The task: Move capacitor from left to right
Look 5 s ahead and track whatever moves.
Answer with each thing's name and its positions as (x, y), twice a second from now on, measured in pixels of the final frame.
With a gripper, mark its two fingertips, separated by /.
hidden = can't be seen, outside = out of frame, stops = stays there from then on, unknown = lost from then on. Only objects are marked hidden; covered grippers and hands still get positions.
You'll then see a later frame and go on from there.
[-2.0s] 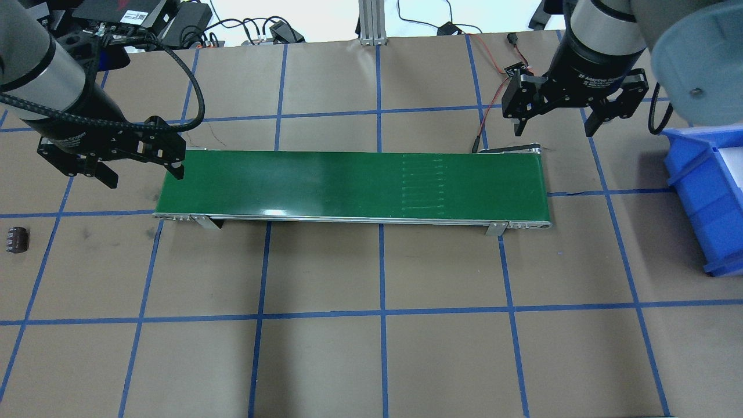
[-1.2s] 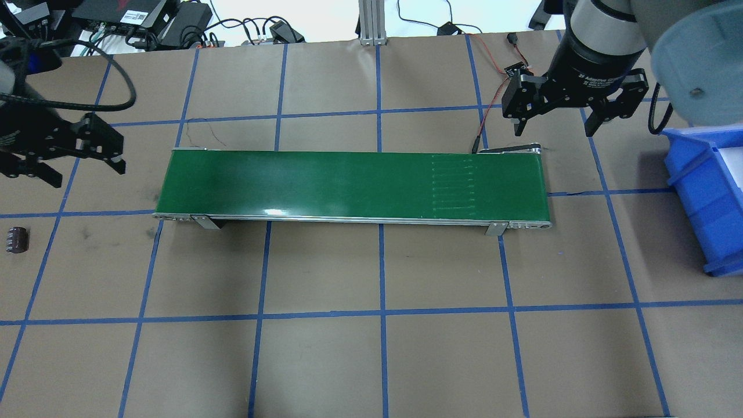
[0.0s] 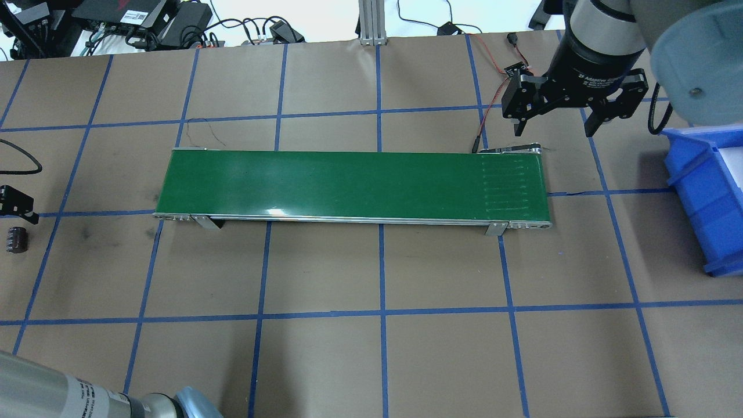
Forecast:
dark cylindrical capacitor: (17, 239) (17, 239) (17, 239) (16, 239) (14, 237) (66, 195) (116, 155) (143, 162) (171, 169) (198, 175) (224, 177)
robot's left gripper: outside/(33, 219) outside/(41, 231) outside/(33, 245) outside/(29, 247) (2, 249)/(18, 246) (20, 204)/(37, 203) (113, 161)/(129, 164) (158, 173)/(173, 177) (168, 183)/(182, 185) (146, 169)/(183, 177) (101, 148)/(152, 159)

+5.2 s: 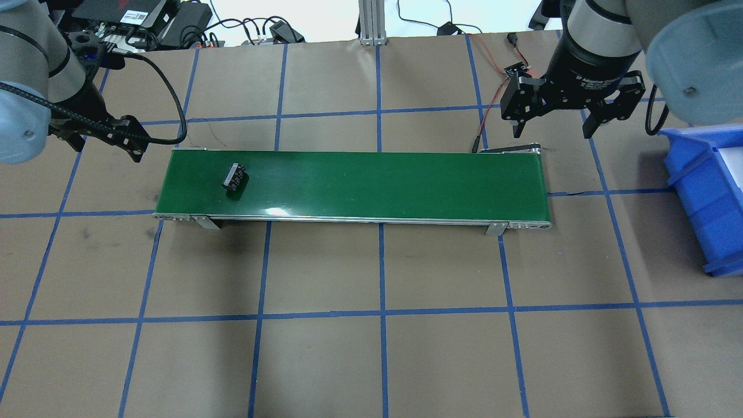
dark cylindrical capacitor: (234, 178) (250, 177) (271, 177) (292, 177) (313, 178) (334, 178) (356, 178) (377, 178) (399, 178) (421, 179) (442, 180)
robot's left gripper: (83, 148)/(137, 157) (74, 149)/(131, 156) (73, 148)/(130, 155) (73, 148)/(130, 156) (73, 149)/(130, 157) (74, 150)/(131, 157) (74, 150)/(131, 157) (75, 154)/(132, 161) (89, 168)/(147, 164) (103, 180)/(162, 168) (110, 189)/(168, 175)
robot's right gripper: (519, 133)/(584, 133) (519, 133)/(584, 133) (519, 133)/(584, 133) (519, 133)/(584, 133) (520, 133)/(584, 133) (520, 133)/(585, 133) (519, 133)/(584, 133) (519, 135)/(583, 135) (513, 154)/(573, 153) (503, 180)/(556, 178) (486, 182)/(535, 183)

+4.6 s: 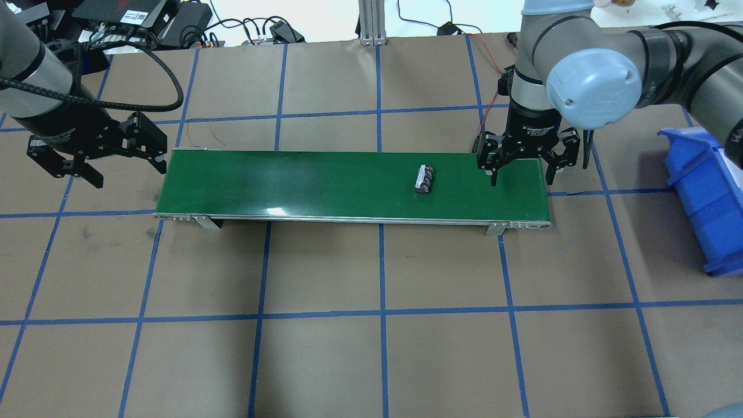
dark cylindrical capacitor: (425, 179) (445, 180) (466, 181) (486, 180) (506, 178) (554, 160) hidden hidden hidden hidden hidden
robot's left gripper: (104, 183)/(163, 170) (113, 187)/(169, 172) (123, 181)/(177, 164) (128, 176)/(181, 157) (134, 177)/(188, 159) (136, 180)/(190, 162) stops
robot's right gripper: (501, 181)/(553, 180) (479, 182)/(527, 185) (466, 189)/(511, 195) (469, 181)/(509, 189) (502, 179)/(517, 182) (539, 163)/(556, 165) (674, 144)/(694, 140) outside outside outside outside

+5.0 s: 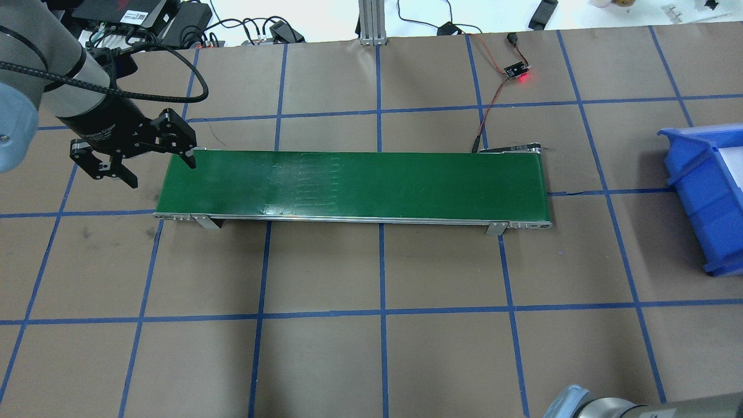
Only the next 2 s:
robot's left gripper: (139, 184)/(192, 166) (143, 184)/(196, 166) (153, 184)/(206, 168) stops
robot's right gripper: outside (731, 148)/outside (567, 148)/(637, 142) (504, 144)/(569, 140) (500, 138)/(564, 133)

